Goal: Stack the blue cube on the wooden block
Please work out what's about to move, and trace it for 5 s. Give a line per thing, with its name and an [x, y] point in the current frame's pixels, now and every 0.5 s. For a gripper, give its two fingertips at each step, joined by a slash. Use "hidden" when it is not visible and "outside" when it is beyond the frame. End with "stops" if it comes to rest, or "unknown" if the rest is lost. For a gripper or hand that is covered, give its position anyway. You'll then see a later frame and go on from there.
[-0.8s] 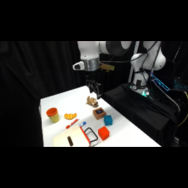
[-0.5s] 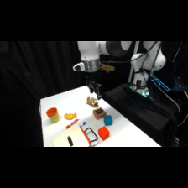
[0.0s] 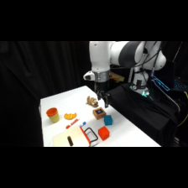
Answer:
blue cube: [108, 120] [108, 120] [108, 120] [108, 120] [108, 120] [108, 120] [108, 120] [109, 119] [107, 114] [105, 110] [102, 108]
gripper: [99, 99]/[106, 107] [104, 104]/[109, 113] [105, 108]/[108, 117] [104, 112]/[107, 121] [107, 116]/[110, 125] [107, 117]/[109, 126] [107, 119]/[108, 124] [108, 118]/[109, 122] [107, 113]/[108, 118] [103, 109]/[105, 113] [101, 106]/[102, 110]

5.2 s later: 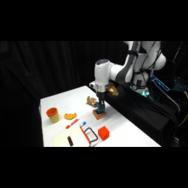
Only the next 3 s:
gripper: [100, 106]/[101, 110] [99, 106]/[100, 110] [99, 108]/[99, 111] [99, 107]/[100, 113] [99, 105]/[101, 112] [98, 100]/[100, 108] [99, 95]/[101, 102]

